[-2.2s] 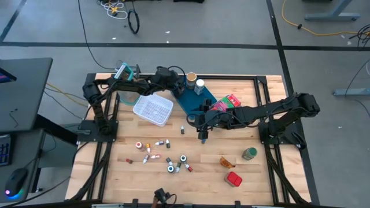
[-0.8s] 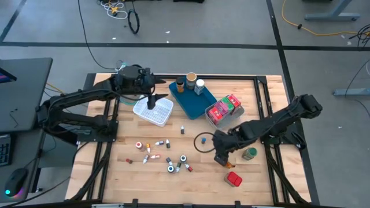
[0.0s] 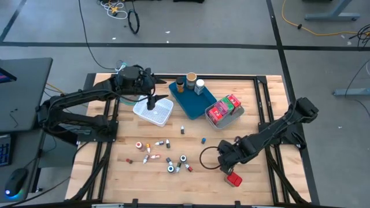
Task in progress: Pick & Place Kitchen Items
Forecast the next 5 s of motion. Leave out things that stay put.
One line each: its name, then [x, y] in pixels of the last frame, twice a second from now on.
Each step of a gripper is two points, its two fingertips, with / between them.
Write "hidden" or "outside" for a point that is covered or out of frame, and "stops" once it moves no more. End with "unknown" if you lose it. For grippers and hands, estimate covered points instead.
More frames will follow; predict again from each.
amber honey bottle: hidden [203, 140] [188, 103] hidden [206, 102] stops
robot's right gripper: [227, 159]/[228, 157] [204, 139]/[204, 139] [192, 102]/[192, 102] [205, 93]/[205, 93] [206, 98]/[205, 96] [203, 98]/[203, 94] [212, 129]/[213, 125] [209, 134]/[210, 130] [237, 147]/[241, 140] [250, 156]/[257, 147] [249, 156]/[257, 148]

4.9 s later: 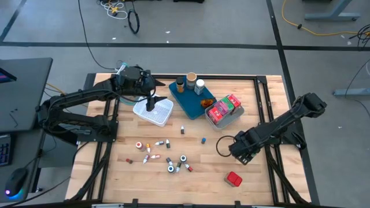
green-lidded spice jar: [249, 154] [229, 137] [209, 120] [199, 104] [197, 92] [201, 92] stops
robot's left gripper: [165, 86]/[167, 97] [165, 86]/[167, 97] [165, 85]/[167, 97] [165, 85]/[167, 97] [165, 86]/[167, 97] [165, 85]/[166, 97] [165, 85]/[167, 97] [167, 91]/[167, 103] [169, 97]/[168, 109] [169, 96]/[168, 109] [168, 92]/[169, 105]
robot's right gripper: [249, 156]/[257, 147] [247, 156]/[253, 151] [221, 133]/[226, 127] [198, 107]/[201, 99] [203, 96]/[206, 90] [207, 95]/[210, 88] [205, 94]/[209, 85] [205, 106]/[210, 98] [212, 144]/[215, 135] [229, 175]/[234, 167] [232, 181]/[238, 171]

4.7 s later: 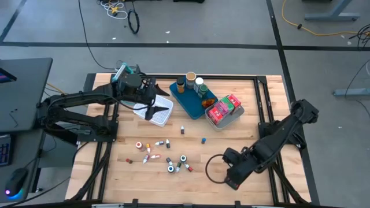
red-lidded spice tin: hidden [233, 179] hidden hidden [235, 181] [236, 181] [228, 162] hidden hidden [202, 102] [202, 103]
robot's left gripper: [169, 96]/[169, 108] [168, 90]/[169, 103] [167, 90]/[169, 102] [167, 90]/[169, 102] [167, 90]/[169, 102] [167, 90]/[169, 102] [169, 88]/[170, 101] [167, 87]/[169, 99] [166, 88]/[168, 100] stops
robot's right gripper: [230, 178]/[235, 169] [232, 180]/[240, 170] [231, 183]/[240, 173] [229, 183]/[239, 173] [231, 186]/[239, 176] [231, 184]/[236, 176] [222, 165]/[226, 158] [192, 114]/[195, 107] [196, 106]/[198, 99] [195, 107]/[196, 99] [190, 102]/[193, 93]

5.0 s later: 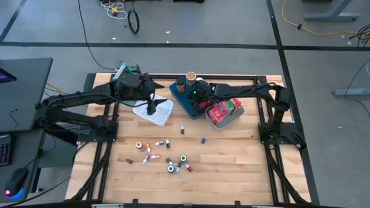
robot's left gripper: [164, 88]/[166, 99] [149, 94]/[151, 106] [151, 113]/[150, 125] [150, 130]/[146, 142] [147, 140]/[141, 151] [147, 141]/[143, 152] [147, 140]/[144, 151] [147, 141]/[145, 151] [148, 142]/[147, 147] [152, 118]/[154, 122] [147, 96]/[151, 98]
robot's right gripper: [190, 102]/[193, 93] [180, 102]/[183, 93] [175, 124]/[175, 115] [175, 130]/[174, 120] [178, 132]/[177, 122] [177, 132]/[176, 122] [176, 131]/[175, 122] [176, 131]/[175, 121] [176, 131]/[175, 121] [173, 130]/[173, 120] [173, 130]/[172, 120]

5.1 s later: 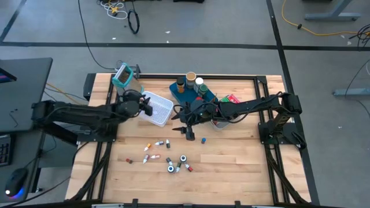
dark bottle with white cap: [183, 159] [183, 159] [183, 159] [183, 159] [183, 159] [183, 159] [177, 140] [172, 120] [167, 102] [164, 95] [163, 95]
white plastic basket: [154, 109] [153, 109] [152, 107] [153, 103] stops
robot's left gripper: [146, 96]/[150, 98] [148, 96]/[153, 98] [148, 96]/[153, 99] [150, 91]/[157, 95] [150, 93]/[157, 97] [162, 103]/[164, 111] [163, 111]/[164, 119] [162, 110]/[164, 119] [156, 104]/[157, 114] [156, 105]/[157, 115] [156, 108]/[157, 117]
robot's right gripper: [173, 130]/[171, 119] [171, 118]/[173, 109] [171, 121]/[172, 111] [178, 139]/[177, 130] [179, 149]/[178, 139] [182, 160]/[180, 150] [182, 163]/[180, 155] [175, 139]/[176, 135] [165, 99]/[167, 95] [162, 92]/[165, 89] [161, 94]/[165, 88]

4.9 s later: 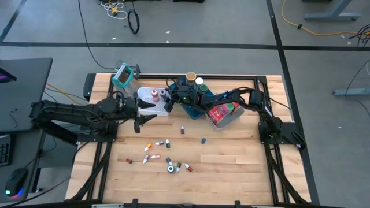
teal bottle with white cap: [171, 169] [171, 169] [171, 169] [171, 169] [171, 168] [173, 151] [158, 118] [149, 102] [146, 96] stops
small green dropper bottle: [178, 167] [178, 167] [178, 167] [178, 167] [178, 167] [185, 167] stops
robot's left gripper: [156, 106]/[157, 115] [163, 132]/[159, 141] [170, 158]/[163, 168] [178, 172]/[171, 181] [178, 166]/[174, 174] [182, 151]/[181, 157] [157, 105]/[160, 109] [144, 91]/[148, 93] [144, 92]/[149, 94] [144, 90]/[150, 93] [147, 91]/[152, 93]
robot's right gripper: [161, 95]/[165, 89] [164, 96]/[168, 89] [167, 103]/[170, 95] [166, 106]/[170, 98] [168, 109]/[171, 100] [168, 109]/[171, 101] [190, 101]/[195, 94] [188, 101]/[193, 95] [185, 100]/[190, 93] stops

